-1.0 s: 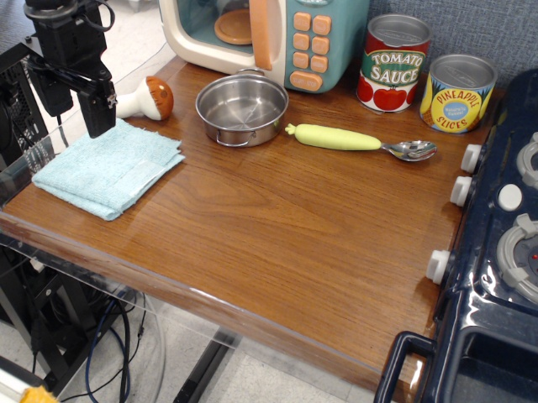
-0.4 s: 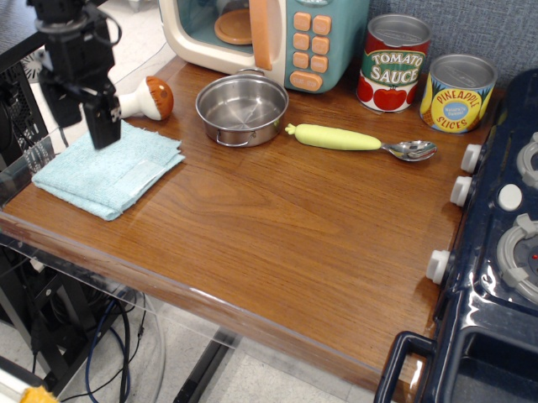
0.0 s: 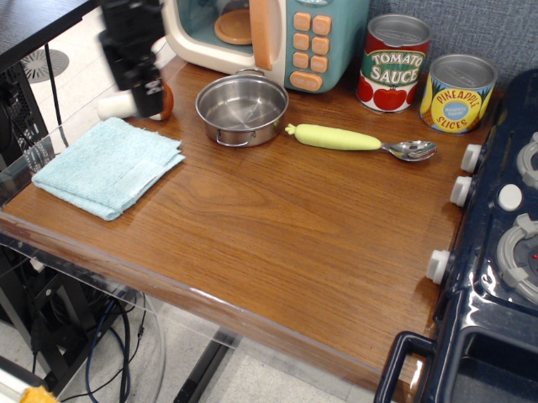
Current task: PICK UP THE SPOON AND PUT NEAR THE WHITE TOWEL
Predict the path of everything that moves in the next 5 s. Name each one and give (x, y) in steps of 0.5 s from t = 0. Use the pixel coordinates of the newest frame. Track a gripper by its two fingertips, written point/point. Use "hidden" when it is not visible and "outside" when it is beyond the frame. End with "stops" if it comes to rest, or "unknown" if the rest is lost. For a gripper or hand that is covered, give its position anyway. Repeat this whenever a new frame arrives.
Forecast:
spoon with yellow-green handle: (361, 142) (361, 142) (361, 142) (361, 142) (361, 142) (361, 143) (361, 149) (338, 126) (266, 147) (210, 189) (188, 227)
black robot gripper: (150, 114)/(129, 87) (234, 110)/(234, 79) (299, 124)/(318, 91) (313, 145)/(333, 113) (325, 154)/(344, 128) (329, 152)/(342, 131) (331, 154)/(342, 137) (301, 133)/(313, 115) (225, 151)/(242, 130) (171, 192)/(190, 171) (154, 232)/(174, 211)

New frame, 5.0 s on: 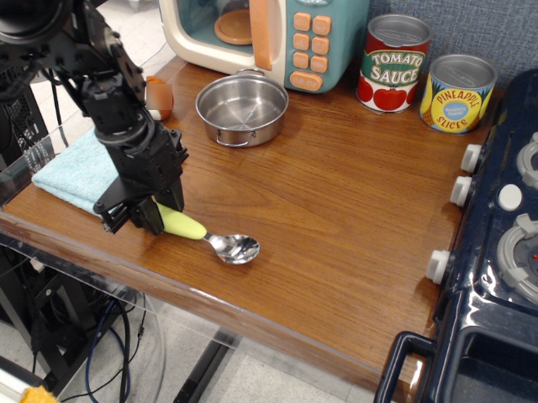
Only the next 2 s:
black robot gripper: (154, 232)/(174, 211) (154, 235)/(178, 209) (145, 245)/(181, 207) (131, 202)/(170, 160) (127, 190)/(166, 148)

